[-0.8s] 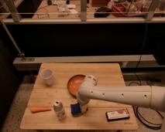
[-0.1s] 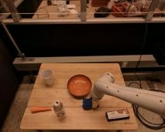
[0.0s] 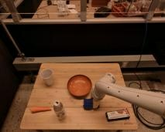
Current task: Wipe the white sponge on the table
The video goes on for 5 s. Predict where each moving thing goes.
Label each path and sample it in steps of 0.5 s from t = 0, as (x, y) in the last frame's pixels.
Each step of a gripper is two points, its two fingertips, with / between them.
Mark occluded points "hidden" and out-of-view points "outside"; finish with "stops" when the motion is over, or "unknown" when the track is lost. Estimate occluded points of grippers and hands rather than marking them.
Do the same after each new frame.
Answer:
blue and white sponge: (90, 104) (94, 112) (92, 120) (87, 123) (84, 119) (83, 113) (82, 106) (88, 105) (92, 108) (93, 112) (90, 116)
robot's right gripper: (93, 100)/(93, 99) (98, 106)/(98, 105) (97, 117)/(97, 115) (88, 119)/(87, 118) (82, 115)/(81, 113) (80, 107)/(79, 106) (85, 101)/(84, 100) (92, 101)/(91, 100) (97, 106)/(96, 105) (97, 110)/(97, 108) (95, 117)/(95, 116)

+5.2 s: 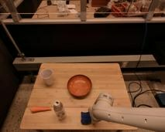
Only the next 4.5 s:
blue and white sponge: (88, 118) (83, 120) (78, 116) (77, 107) (82, 104) (89, 108) (89, 113) (87, 120) (79, 122) (76, 113)
robot's right gripper: (93, 118)/(93, 116) (87, 116)/(86, 115) (81, 113)/(81, 112) (81, 104)/(80, 103) (86, 102)/(85, 101) (92, 104)/(92, 103) (97, 112)/(97, 110) (92, 118)/(91, 117) (83, 119)/(82, 118) (79, 110)/(78, 109)

